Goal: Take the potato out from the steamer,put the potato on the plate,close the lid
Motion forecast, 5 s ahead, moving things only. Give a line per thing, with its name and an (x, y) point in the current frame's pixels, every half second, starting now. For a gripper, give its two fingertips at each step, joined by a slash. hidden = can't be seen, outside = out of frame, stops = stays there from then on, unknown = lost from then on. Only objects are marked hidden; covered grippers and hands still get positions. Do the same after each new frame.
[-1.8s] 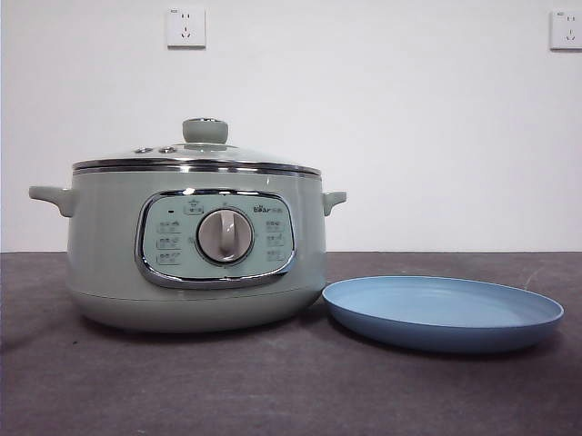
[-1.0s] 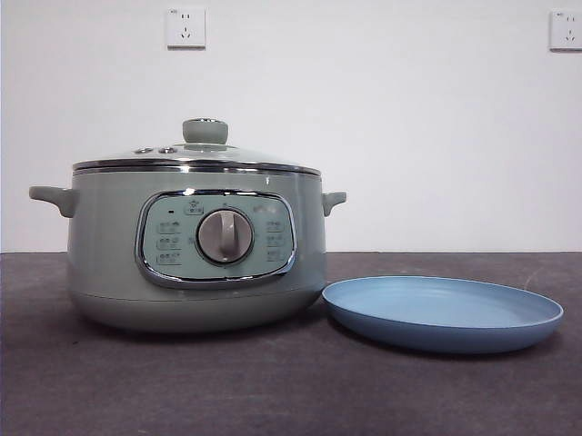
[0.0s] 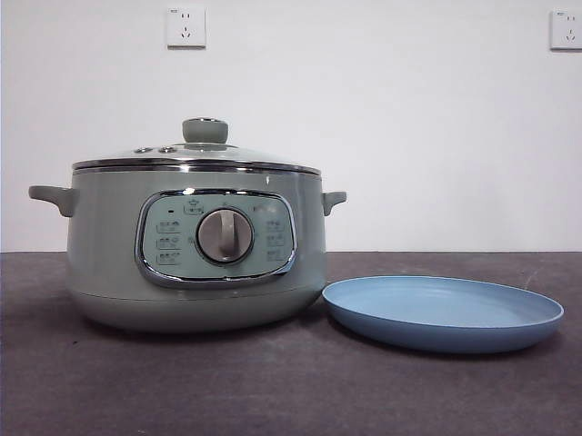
left gripper: outside outside outside (169, 64)/(218, 35) (178, 95)/(230, 79) (181, 134)/(236, 126) (185, 140)/(230, 138) (183, 121)/(228, 121) outside outside outside

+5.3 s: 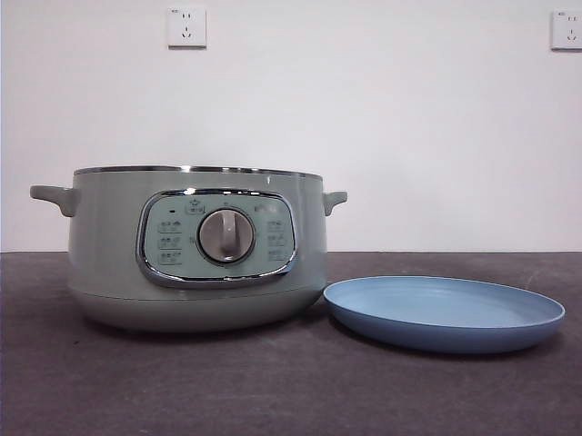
orange-brown potato: hidden hidden hidden hidden hidden (414, 0) (425, 100) (438, 220) (443, 292) stops
right gripper: outside (176, 20)/(248, 63) (176, 165)/(248, 178) (187, 219)/(245, 221) (204, 202)/(244, 202) outside (398, 163)/(452, 148) (403, 220)/(455, 210) (408, 253)/(464, 252) (405, 143)/(477, 155) outside

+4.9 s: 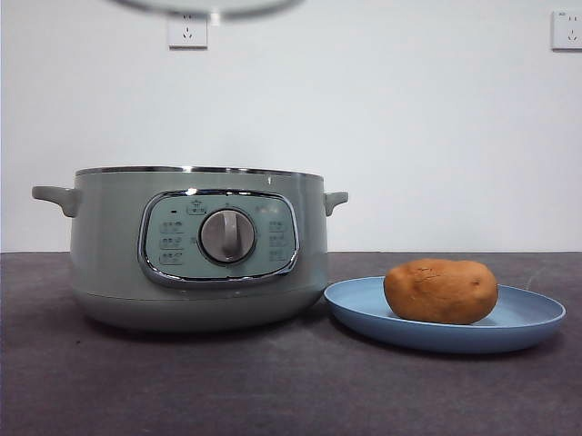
glass lid with knob: (202, 0) (193, 127) (200, 151) stops
left gripper: outside (185, 108)/(227, 109) (191, 137)/(233, 135) (187, 137)/(230, 136) (185, 103)/(228, 98) (183, 28)/(224, 19) outside outside outside outside outside

